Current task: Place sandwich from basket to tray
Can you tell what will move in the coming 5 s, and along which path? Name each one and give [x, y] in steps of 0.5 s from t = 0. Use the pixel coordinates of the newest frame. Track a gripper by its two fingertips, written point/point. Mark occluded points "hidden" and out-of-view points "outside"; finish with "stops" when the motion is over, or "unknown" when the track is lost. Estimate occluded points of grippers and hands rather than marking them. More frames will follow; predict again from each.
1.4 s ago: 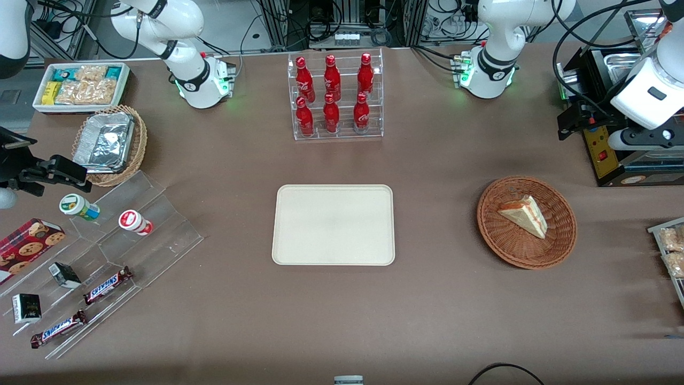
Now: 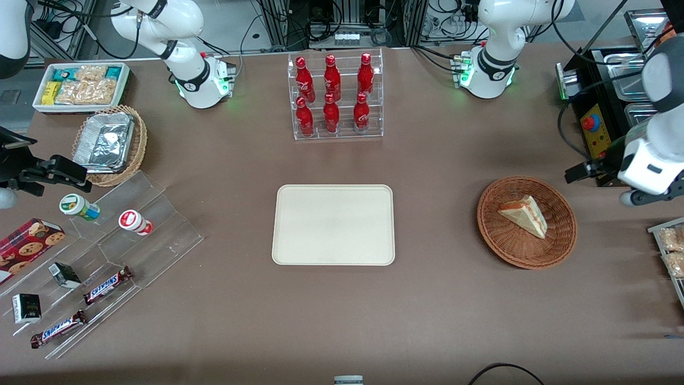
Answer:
triangular sandwich: [525, 216] [525, 216] [525, 216] [525, 217] [527, 212] [489, 216] [438, 217] [393, 212] [373, 213] [367, 216] [366, 217]
gripper: [568, 180]/[604, 170] [548, 205]/[573, 187] [528, 220]/[544, 198] [513, 225]/[526, 205] [520, 212]/[527, 203] [484, 213]/[494, 205] [433, 206]/[443, 202] [377, 194]/[387, 194] [372, 200]/[382, 200] [362, 208]/[372, 207] [361, 209]/[372, 209]

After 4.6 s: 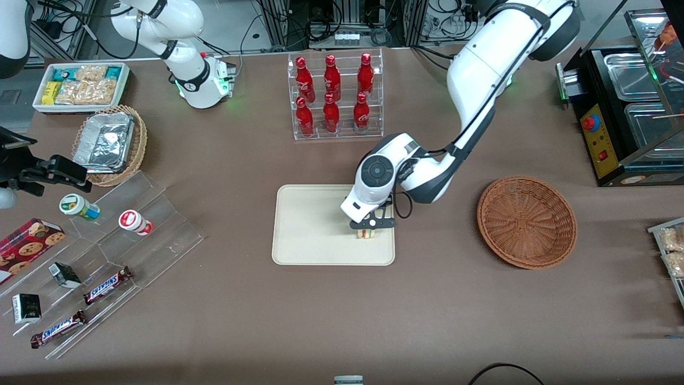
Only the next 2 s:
gripper: [362, 208]/[372, 208] [359, 211]/[375, 210] [358, 217]/[387, 214] [424, 219]/[458, 209] [487, 207]/[523, 196]

